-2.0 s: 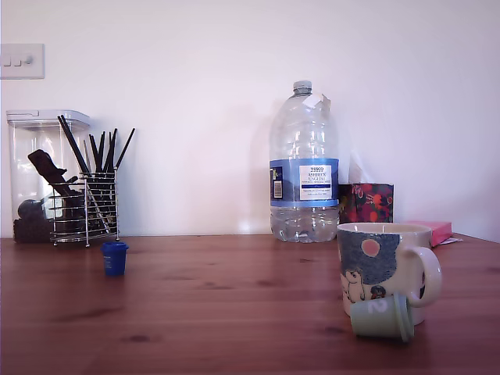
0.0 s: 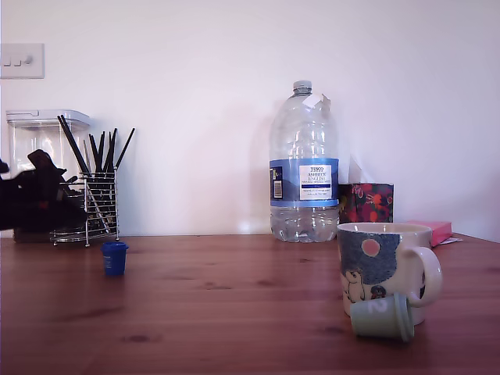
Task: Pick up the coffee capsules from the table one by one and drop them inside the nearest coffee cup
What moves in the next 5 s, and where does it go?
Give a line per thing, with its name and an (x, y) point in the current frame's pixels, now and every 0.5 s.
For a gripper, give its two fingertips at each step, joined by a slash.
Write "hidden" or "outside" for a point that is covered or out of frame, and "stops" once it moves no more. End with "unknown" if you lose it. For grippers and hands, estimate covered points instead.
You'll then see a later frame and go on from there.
blue coffee capsule: (115, 259) (115, 259) (115, 259) (115, 258) (118, 257) (119, 252) (147, 208) (196, 136) (231, 96) (254, 79) (290, 65)
black robot gripper: (87, 216)/(84, 215) (108, 229)/(93, 227) (128, 243)/(99, 241) (134, 262)/(102, 257) (131, 264)/(112, 261) (137, 261)/(116, 258) (165, 218)/(143, 217) (215, 148)/(193, 149) (252, 110)/(231, 112) (277, 93)/(257, 96) (315, 77)/(293, 82)

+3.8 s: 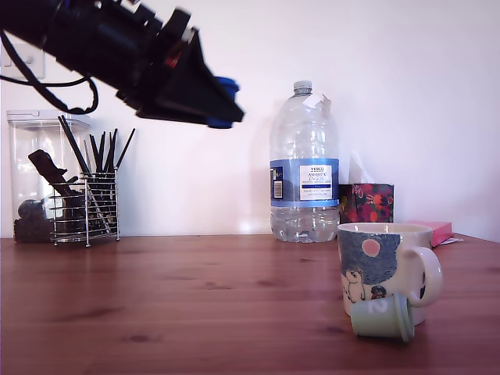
blue coffee capsule: (222, 102) (245, 86) (268, 69) (331, 76) (376, 130) (384, 190) hidden hidden hidden hidden hidden
black robot gripper: (242, 116)/(221, 119) (267, 99)/(247, 103) (293, 82)/(272, 87) (356, 89)/(332, 93) (397, 145)/(372, 146) (403, 209)/(378, 206) (403, 215)/(372, 213) (403, 214)/(373, 214) (401, 199)/(388, 200) (404, 156)/(398, 157) (372, 171)/(368, 171)

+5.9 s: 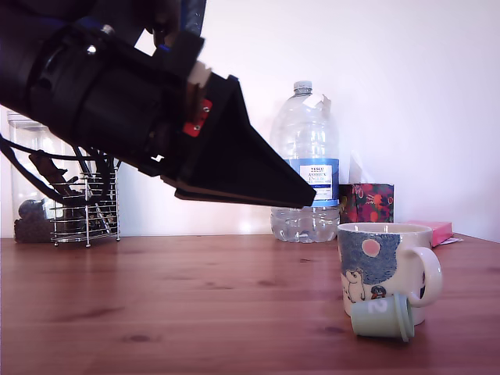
black robot gripper: (312, 198)/(314, 195) (317, 207)/(320, 202) (297, 216)/(312, 206) (314, 211)/(334, 203) (330, 228)/(379, 214) (340, 261)/(435, 237) (324, 286)/(424, 265) (325, 304)/(424, 288) (325, 305)/(422, 290) (324, 313)/(419, 301) (327, 314)/(421, 301)

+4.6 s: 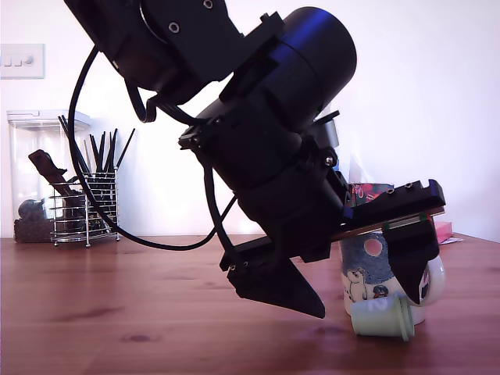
pale green coffee capsule: (383, 317) (383, 317) (383, 317) (380, 317) (372, 316) (368, 319) (364, 322) (342, 241) (358, 172) (386, 176) (387, 204)
black robot gripper: (323, 315)/(418, 303) (327, 313)/(422, 300) (323, 319)/(418, 307) (324, 319)/(411, 308) (332, 321)/(401, 313) (332, 322)/(397, 319) (333, 323)/(393, 325) (309, 238)/(368, 242) (327, 171)/(383, 170) (358, 176)/(410, 174) (360, 203)/(411, 204)

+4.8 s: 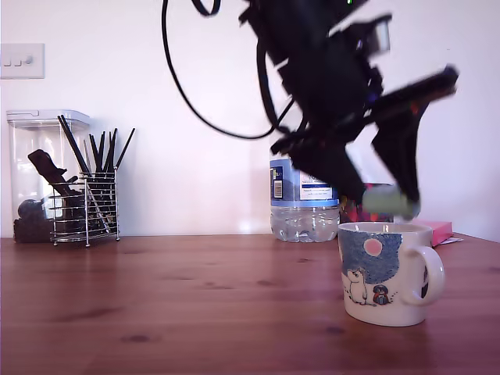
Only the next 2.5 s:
pale green coffee capsule: (391, 201) (382, 208) hidden hidden hidden hidden
black robot gripper: (364, 198)/(416, 201) (356, 207)/(405, 207) (345, 193)/(382, 191) (333, 168)/(353, 167) (323, 146)/(327, 145) (205, 117)/(208, 114)

